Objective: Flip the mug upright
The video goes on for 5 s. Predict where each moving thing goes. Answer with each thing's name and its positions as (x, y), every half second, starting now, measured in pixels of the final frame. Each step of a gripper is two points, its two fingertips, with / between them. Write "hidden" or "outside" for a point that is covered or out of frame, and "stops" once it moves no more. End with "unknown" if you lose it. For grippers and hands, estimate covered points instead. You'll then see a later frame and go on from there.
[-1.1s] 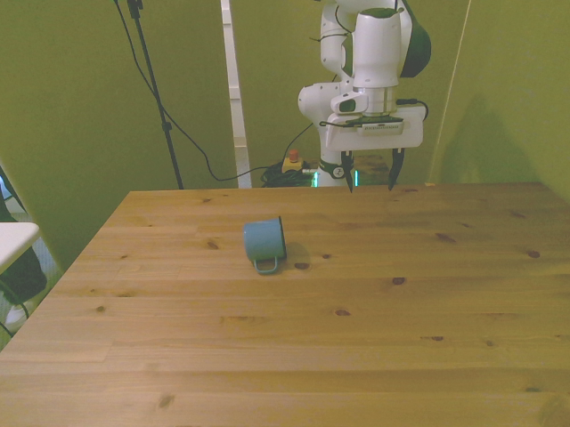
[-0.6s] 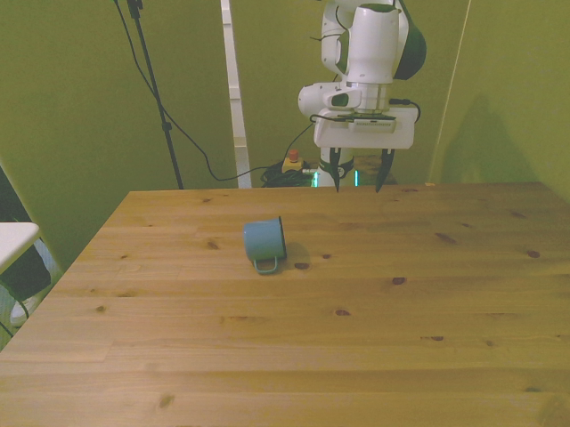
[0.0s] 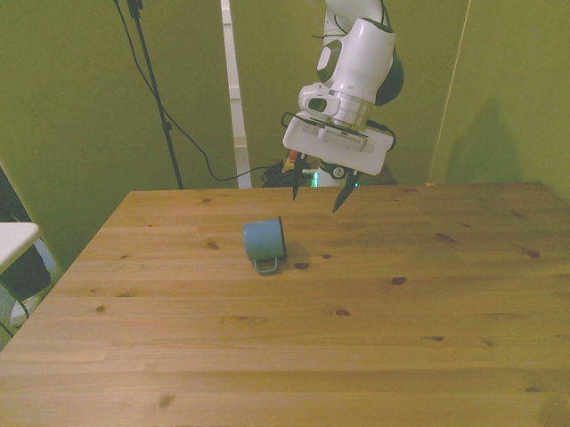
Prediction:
blue enamel mug: (265, 243) (265, 243) (265, 243) (265, 243) (265, 243) (265, 243) (260, 245) (254, 246) (255, 243) (261, 238) (302, 232)
gripper: (296, 198)/(333, 209) (278, 205)/(313, 221) (267, 201)/(299, 223) (262, 203)/(291, 228) (261, 202)/(288, 230) (243, 207)/(269, 236) (242, 207)/(268, 236) (252, 216)/(266, 232) (256, 224)/(261, 229) (258, 219)/(258, 219) (282, 194)/(282, 194)

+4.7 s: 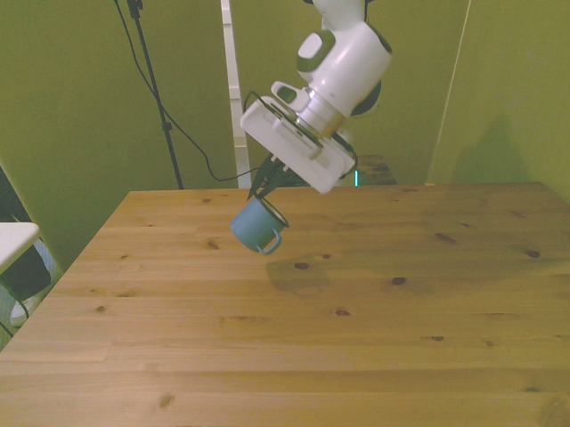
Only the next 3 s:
blue enamel mug: (259, 225) (331, 237) (375, 254) (392, 264) (397, 266) stops
gripper: (252, 197)/(252, 198) (319, 210)/(319, 210) (360, 238)/(360, 238) (369, 248)/(369, 248) (375, 250)/(375, 250) (369, 247)/(378, 246) (344, 184)/(370, 180)

